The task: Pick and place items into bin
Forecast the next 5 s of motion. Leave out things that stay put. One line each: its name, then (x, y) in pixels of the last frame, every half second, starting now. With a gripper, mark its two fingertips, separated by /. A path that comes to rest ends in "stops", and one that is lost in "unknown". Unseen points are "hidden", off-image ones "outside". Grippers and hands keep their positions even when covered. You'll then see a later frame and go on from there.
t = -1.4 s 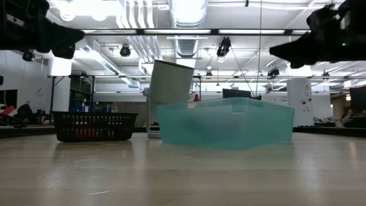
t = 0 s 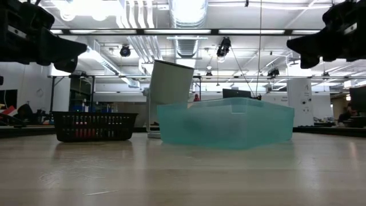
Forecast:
robot's right gripper: (285, 43)/(285, 43) (289, 50)/(289, 50) stops

